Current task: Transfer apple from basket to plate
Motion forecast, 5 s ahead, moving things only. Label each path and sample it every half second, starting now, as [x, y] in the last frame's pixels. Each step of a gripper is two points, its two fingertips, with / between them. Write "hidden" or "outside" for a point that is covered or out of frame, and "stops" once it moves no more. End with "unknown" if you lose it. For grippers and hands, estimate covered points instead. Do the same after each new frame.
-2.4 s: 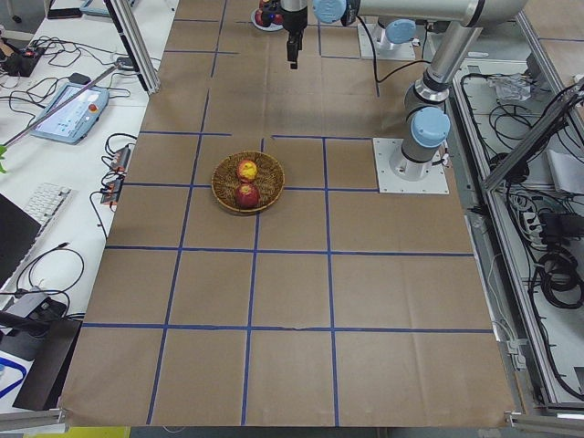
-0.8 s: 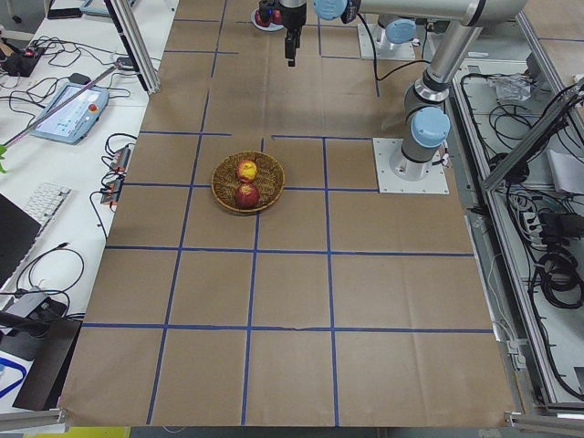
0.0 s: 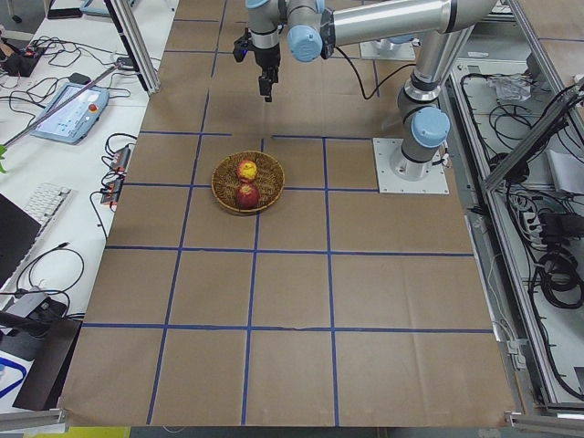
red-yellow apple: [246, 171] [246, 171] [246, 171] [247, 169] [248, 166] [248, 163] [252, 134] [257, 102] [259, 90] [261, 87] [262, 84]
robot's left gripper: [270, 100]/[276, 82] [247, 140]/[256, 122] [236, 168]/[245, 149] [239, 177]/[248, 158] [246, 180]/[254, 162] [244, 174]/[250, 163] [242, 148]/[245, 138] [252, 110]/[253, 101] [256, 88]/[257, 80] [257, 87]/[258, 80] [260, 92]/[261, 85]

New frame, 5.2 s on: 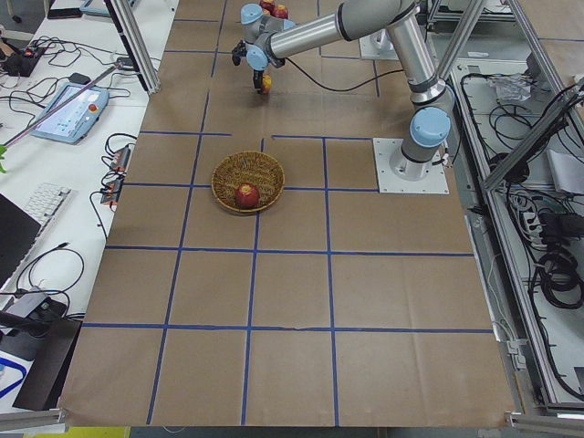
robot's left gripper: [260, 93]/[261, 85] [260, 94]/[261, 81] [255, 87]/[257, 73] [265, 60]/[267, 45] [281, 48]/[286, 32] [288, 71]/[294, 54] [301, 82]/[305, 64] stops
robot's right gripper: outside outside outside outside outside [274, 6]/outside [266, 43]/[269, 30] [263, 70]/[266, 57] [262, 83]/[265, 70] [259, 92]/[263, 79] [258, 91]/[261, 81]

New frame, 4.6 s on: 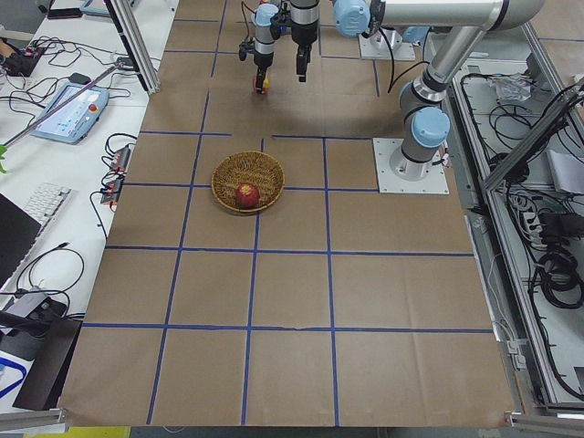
red-yellow apple: [261, 84] [256, 76] hidden hidden hidden [270, 3] stops
robot's right gripper: [259, 92]/[262, 79] [257, 89]/[260, 80] [249, 53]/[252, 45] [252, 10]/[253, 3] outside [271, 2]/outside [271, 6]/[270, 1] [269, 4]/outside outside outside outside

